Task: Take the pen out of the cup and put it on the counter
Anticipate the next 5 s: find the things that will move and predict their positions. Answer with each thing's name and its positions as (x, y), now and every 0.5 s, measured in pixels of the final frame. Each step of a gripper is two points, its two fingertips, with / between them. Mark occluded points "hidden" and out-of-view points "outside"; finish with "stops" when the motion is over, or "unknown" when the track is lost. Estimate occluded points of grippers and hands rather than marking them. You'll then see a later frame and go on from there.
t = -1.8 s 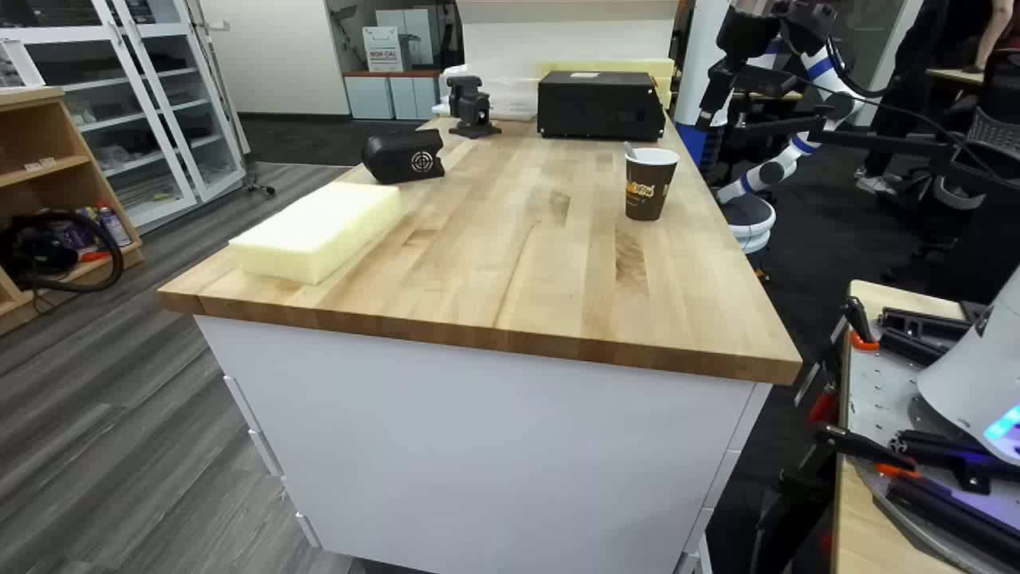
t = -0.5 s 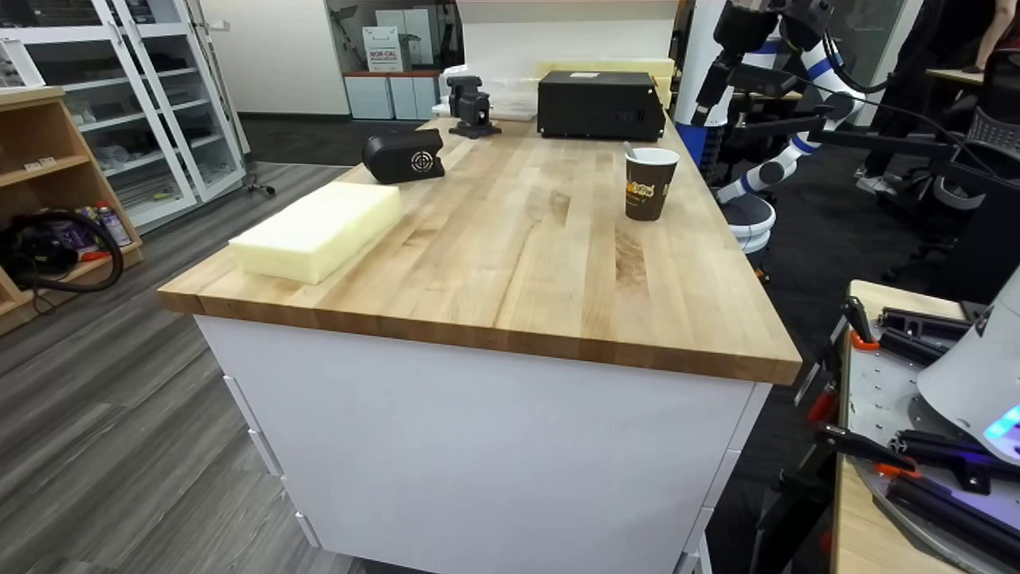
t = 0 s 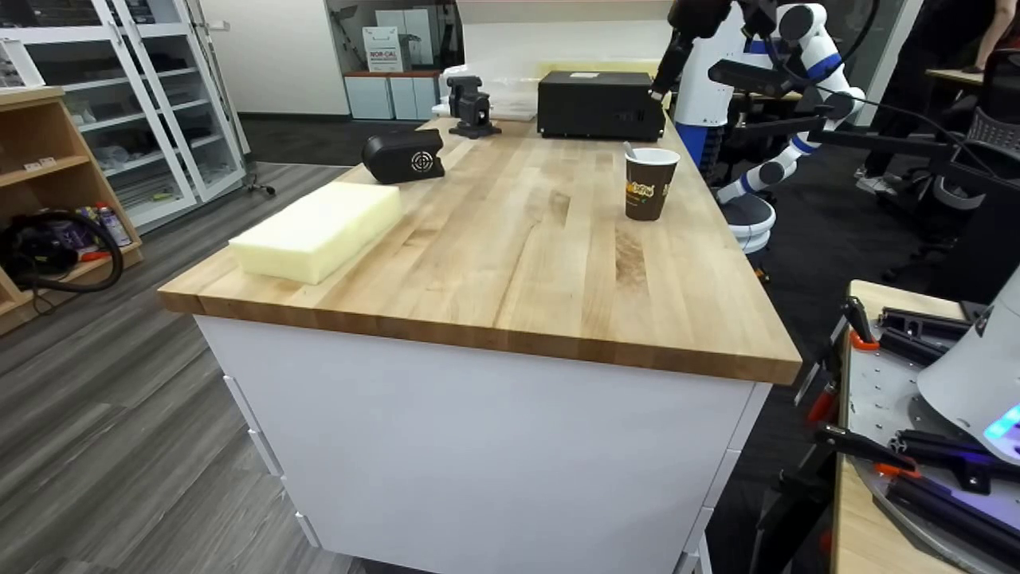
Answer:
gripper: (657, 91)/(649, 111) (600, 115)/(598, 129) (634, 120)/(639, 128) (629, 114)/(634, 122) (623, 130)/(628, 138) (623, 136)/(628, 143) (624, 137)/(629, 143) (623, 141)/(628, 148) (622, 150)/(625, 153) (624, 150)/(625, 151) (633, 141)/(634, 142)

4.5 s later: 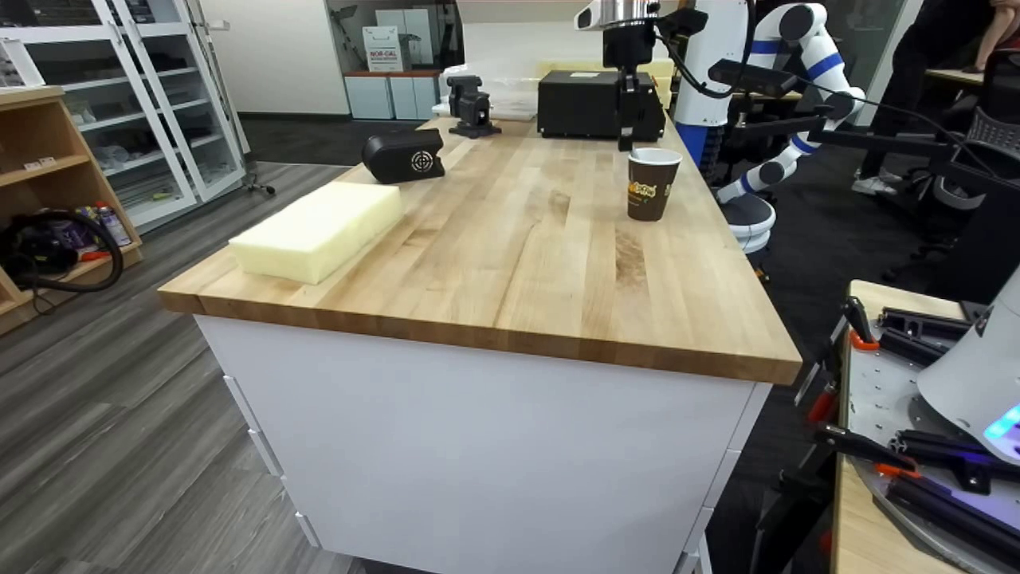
gray marker pen with black cap: (642, 175) (648, 160) (653, 146) (642, 130) (599, 112) (556, 108) (513, 130) (504, 172) (503, 213) (478, 263) (477, 263)
dark brown paper cup: (652, 183) (657, 185) (663, 186) (667, 186) stops
gripper: (625, 150)/(626, 151) (633, 141)/(634, 141) (639, 127)/(640, 127) (631, 108)/(632, 108) (581, 84)/(582, 87) (541, 73)/(542, 76) (492, 83)/(494, 85) (493, 133)/(496, 135) (489, 176)/(492, 178) (479, 183)/(492, 194) (469, 139)/(489, 172)

